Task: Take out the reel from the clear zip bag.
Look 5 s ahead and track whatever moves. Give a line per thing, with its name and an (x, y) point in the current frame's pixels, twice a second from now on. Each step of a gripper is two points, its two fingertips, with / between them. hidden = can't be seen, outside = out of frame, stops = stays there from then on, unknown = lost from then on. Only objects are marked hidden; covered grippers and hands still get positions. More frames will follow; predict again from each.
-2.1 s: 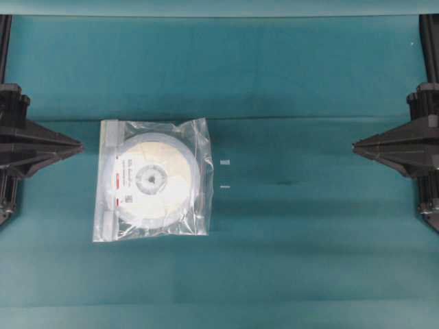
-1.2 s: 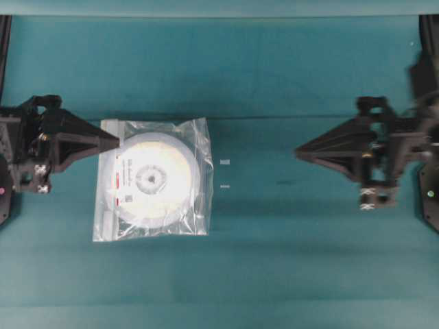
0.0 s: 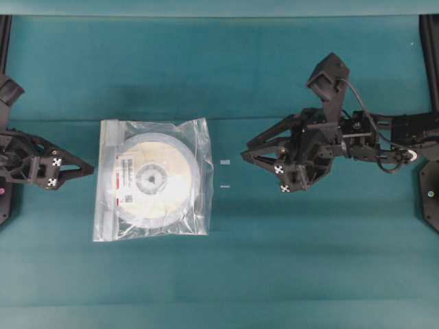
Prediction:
white component reel: (152, 180) (152, 180) (152, 180) (152, 180) (156, 181) (162, 181) (168, 182) (167, 182) (164, 182) (161, 183) (158, 185)
robot's left gripper: (96, 163)/(108, 174) (105, 169)/(119, 178) (115, 174)/(132, 179) (122, 174)/(139, 178) (129, 174)/(140, 177) (137, 174)/(137, 174) (132, 173)/(133, 173) stops
robot's right gripper: (243, 157)/(254, 138) (242, 157)/(255, 136) (242, 157)/(255, 136) (242, 157)/(255, 135) (242, 161)/(256, 139) (246, 176)/(262, 157) (227, 183)/(248, 167) (208, 185)/(234, 171) (194, 180)/(220, 167) (187, 178)/(211, 167) (190, 179)/(210, 171)

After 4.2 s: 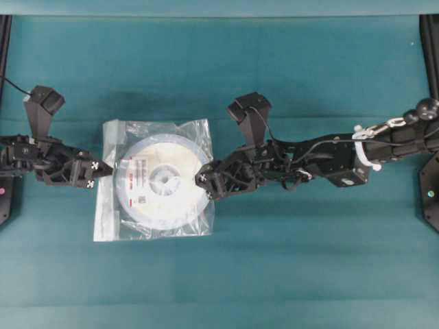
white component reel: (163, 182) (160, 184) (156, 186) (153, 188) (166, 187) (179, 186) (194, 185) (212, 184) (225, 184) (242, 181) (252, 182)
robot's right gripper: (190, 179)/(216, 166) (189, 178)/(210, 169) (192, 179)/(206, 174) (194, 176)/(201, 173) (205, 175)/(210, 173) (221, 175)/(226, 173) (236, 173)/(241, 171) (255, 173)/(258, 172) (268, 173)/(271, 172) (286, 168)/(289, 167) (297, 168)/(300, 167)

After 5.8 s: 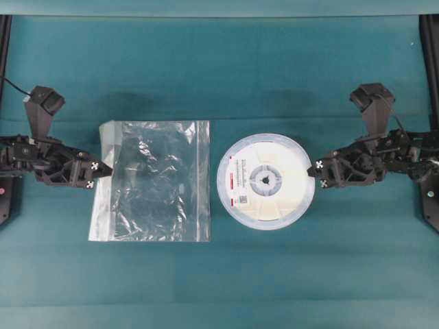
robot's left gripper: (131, 174)/(131, 174) (131, 174)/(131, 174) (131, 174)/(132, 174) (132, 173)/(132, 173) (132, 173)/(132, 174) (132, 172)/(134, 173) (121, 171)/(139, 180) (113, 163)/(128, 177) (95, 148)/(102, 171) (88, 140)/(91, 173) (88, 146)/(88, 183)
robot's right gripper: (312, 169)/(315, 168) (314, 169)/(317, 168) (314, 172)/(317, 171) (307, 174)/(314, 172) (298, 179)/(325, 173) (298, 178)/(324, 172) (296, 178)/(322, 172) (295, 173)/(319, 166) (306, 163)/(326, 147) (313, 152)/(328, 125) (331, 148)/(341, 113)

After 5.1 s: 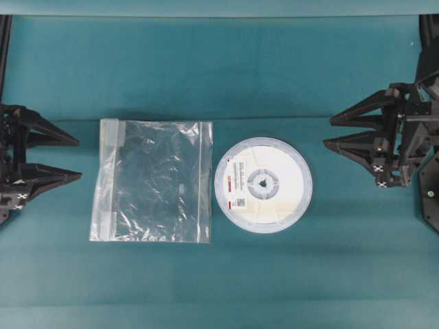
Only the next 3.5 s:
robot's right gripper: (331, 148)/(342, 113) (332, 158)/(341, 121) (333, 161)/(341, 123) (332, 161)/(341, 124) stops

